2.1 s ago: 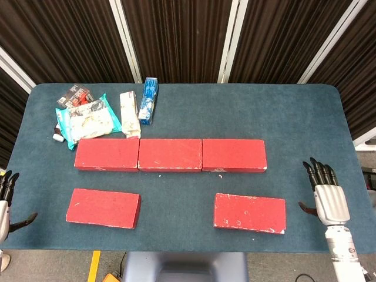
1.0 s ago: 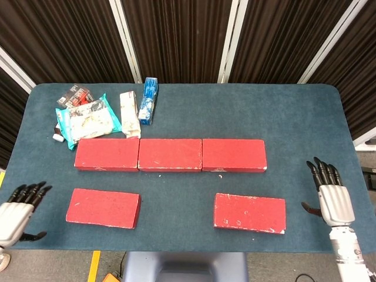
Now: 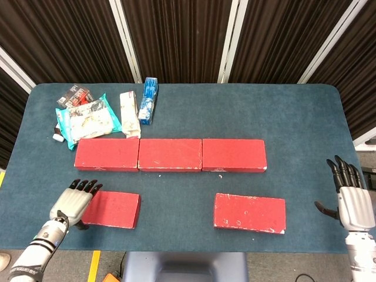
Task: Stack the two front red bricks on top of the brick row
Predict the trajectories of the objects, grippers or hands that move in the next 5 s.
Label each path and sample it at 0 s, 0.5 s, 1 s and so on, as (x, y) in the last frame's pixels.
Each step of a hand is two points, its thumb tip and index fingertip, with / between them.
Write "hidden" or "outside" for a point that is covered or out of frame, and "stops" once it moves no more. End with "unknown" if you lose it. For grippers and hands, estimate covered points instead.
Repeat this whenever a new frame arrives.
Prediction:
red brick: (103, 209) (103, 209) (103, 209) (103, 209) (103, 209) (103, 208) (101, 206) (99, 188) (114, 169) (140, 156) (142, 149)
left robot hand: (88, 227)/(102, 185) (103, 227)/(115, 187) (106, 227)/(118, 188) (104, 228)/(115, 189) (102, 228)/(114, 189) (100, 226)/(111, 188) (96, 223)/(108, 186) (95, 207)/(105, 167) (113, 187)/(120, 148) (143, 171)/(146, 136) (143, 164)/(146, 128)
right robot hand: (315, 202)/(327, 160) (313, 203)/(324, 161) (312, 204)/(322, 162) (311, 205)/(320, 162) (310, 205)/(318, 163) (308, 206)/(316, 164) (308, 206)/(316, 164) (307, 207)/(315, 164) (308, 206)/(315, 164) (310, 206)/(318, 163) (311, 204)/(320, 163)

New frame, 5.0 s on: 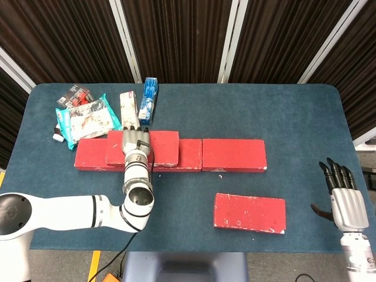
right robot hand: (311, 204)/(320, 163) (311, 204)/(319, 163) (309, 206)/(317, 163) (308, 206)/(315, 164) stops

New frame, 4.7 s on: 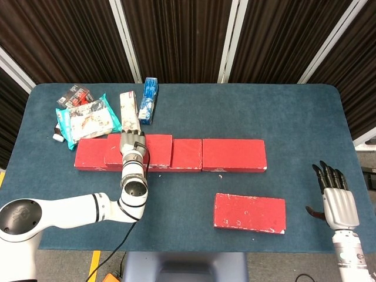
left robot hand: (140, 166)/(143, 132) (140, 166)/(143, 132) (140, 167)/(142, 132) (141, 168)/(143, 132) (145, 173)/(152, 135) (90, 160)/(88, 112) (38, 207)/(24, 165) (28, 218)/(10, 177) (26, 219)/(7, 178) (24, 219)/(5, 178) (23, 219)/(3, 179)
right robot hand: (306, 206)/(313, 164) (306, 207)/(312, 165) (306, 207)/(311, 165) (305, 207)/(312, 165) (305, 207)/(313, 166) (303, 210)/(308, 168) (286, 215)/(282, 173) (264, 227)/(253, 184) (252, 232)/(236, 191) stops

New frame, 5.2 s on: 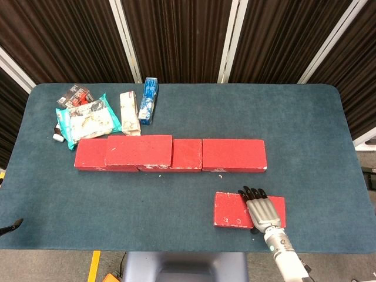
chipped red brick: (249, 211) (248, 210) (246, 206) (238, 190) (227, 160) (217, 153) (211, 153) (206, 153) (204, 152) stops
right robot hand: (251, 230)/(239, 191) (249, 228)/(237, 188) (247, 224)/(234, 187) (240, 208)/(226, 172) (229, 177)/(214, 142) (220, 170)/(205, 136) (213, 169)/(199, 135) (208, 169)/(195, 135) (207, 168)/(193, 134) (205, 168)/(193, 134) (203, 169)/(191, 135)

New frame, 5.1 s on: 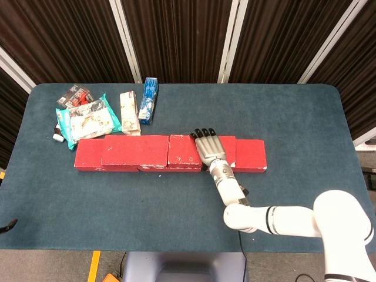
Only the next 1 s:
left robot hand: (17, 220)/(0, 179) (18, 217)/(0, 177) (22, 213)/(2, 175)
right robot hand: (203, 169)/(190, 135) (205, 171)/(189, 130) (264, 204)/(257, 165)

